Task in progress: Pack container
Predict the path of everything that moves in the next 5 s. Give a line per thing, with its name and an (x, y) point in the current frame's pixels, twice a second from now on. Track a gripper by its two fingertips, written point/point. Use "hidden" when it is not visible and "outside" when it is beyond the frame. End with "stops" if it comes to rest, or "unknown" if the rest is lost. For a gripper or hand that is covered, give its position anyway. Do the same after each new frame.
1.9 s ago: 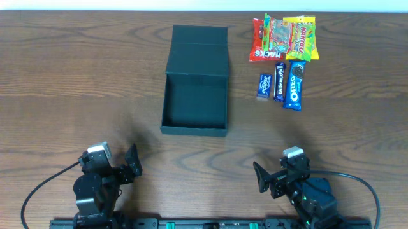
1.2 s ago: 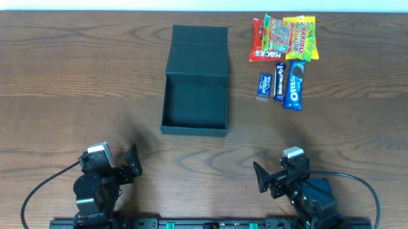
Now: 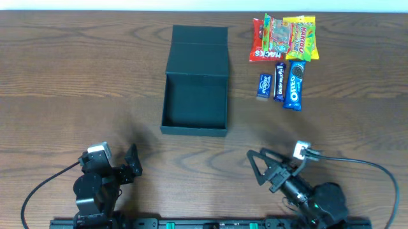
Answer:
green Haribo candy bag: (288, 38) (288, 38) (288, 38) (289, 38) (290, 37) (291, 29) (239, 52) (190, 90) (186, 103) (191, 104) (191, 104)
right gripper: (248, 152)/(263, 149) (295, 101)/(302, 83) (283, 47)/(289, 30) (279, 45)/(285, 27) (281, 50)/(285, 33) (287, 37)/(290, 24) (244, 46)/(248, 38) (193, 76)/(198, 72) (184, 90)/(203, 93) (206, 66)/(214, 80) (264, 64)/(281, 68)

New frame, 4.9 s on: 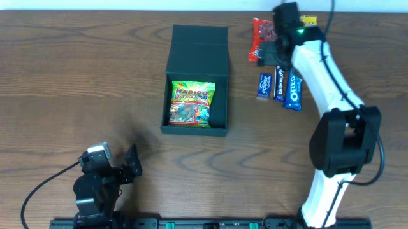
blue Oreo pack: (295, 85) (295, 85) (295, 86) (256, 88) (228, 96) (214, 106) stops
right gripper: (259, 62)/(275, 65) (283, 71)/(303, 78) (286, 79)/(302, 82) (247, 78)/(263, 81) (218, 86)/(237, 89) (204, 94)/(228, 99) (223, 74)/(246, 78) (241, 54)/(264, 58) (253, 49)/(271, 51) stops

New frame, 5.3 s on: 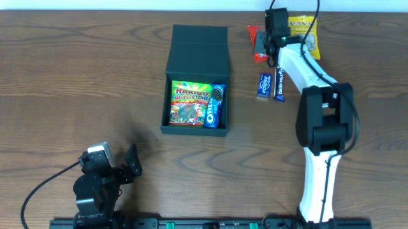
red Hacks candy bag: (266, 43) (264, 50) (264, 52) (264, 52) (264, 47) (266, 27) (225, 52) (187, 91) (182, 108) stops
right gripper: (256, 50)/(269, 51) (243, 40)/(262, 41) (245, 47)/(264, 48) (252, 54)/(270, 55) (258, 55)/(272, 55) (261, 34)/(273, 34) (216, 55)/(230, 55) (172, 90)/(189, 91) (155, 97)/(184, 97) (171, 104)/(186, 102) (174, 106)/(189, 104)

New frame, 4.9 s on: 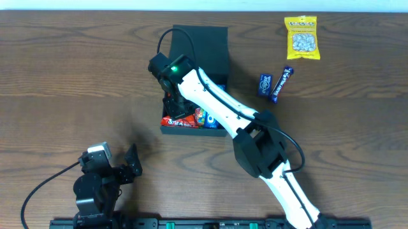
yellow Hacks candy bag: (302, 38) (302, 38) (302, 38) (302, 38) (301, 36) (298, 31) (296, 26) (235, 65) (197, 92) (190, 101) (194, 102)
right gripper: (172, 117)/(187, 114) (181, 60)/(198, 60) (281, 18)/(303, 19) (286, 30)/(308, 31) (284, 38)/(305, 39) (284, 34)/(301, 35) (284, 30)/(298, 31) (224, 61)/(238, 63) (183, 85)/(199, 89) (171, 92)/(192, 95) (176, 92)/(198, 90)

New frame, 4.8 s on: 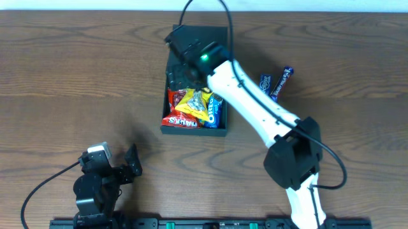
yellow Hacks candy bag: (194, 102) (195, 101) (200, 99) (186, 100) (178, 104) (179, 103) stops
right gripper: (171, 87)/(196, 85) (184, 99)/(201, 96) (189, 102)/(201, 99) (176, 105)/(190, 103) (168, 111)/(182, 109) (167, 111)/(182, 109) (169, 102)/(183, 100) (171, 101)/(184, 98) (199, 74)/(217, 73) (272, 56)/(297, 61) (275, 70)/(298, 78)

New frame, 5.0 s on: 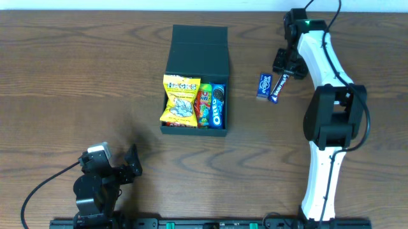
Dairy Milk chocolate bar: (281, 85) (280, 85) (282, 72) (284, 59) (266, 63) (248, 67) (220, 83) (215, 108) (206, 106) stops
left gripper: (135, 144)/(130, 151) (135, 144)/(130, 151) (145, 139)/(128, 138) (156, 134)/(127, 125) (169, 118)/(145, 107) (183, 102)/(164, 89) (179, 85)/(163, 73) (178, 85)/(163, 73) (183, 85)/(168, 75) (185, 88)/(173, 80) (186, 90)/(178, 84)
right gripper: (275, 70)/(298, 78) (275, 77)/(289, 81) (278, 63)/(291, 67) (281, 50)/(293, 52) (264, 55)/(275, 58) (248, 60)/(258, 63) (219, 75)/(229, 78) (210, 99)/(223, 101) (209, 92)/(232, 93) (220, 85)/(244, 86) (230, 78)/(255, 80)

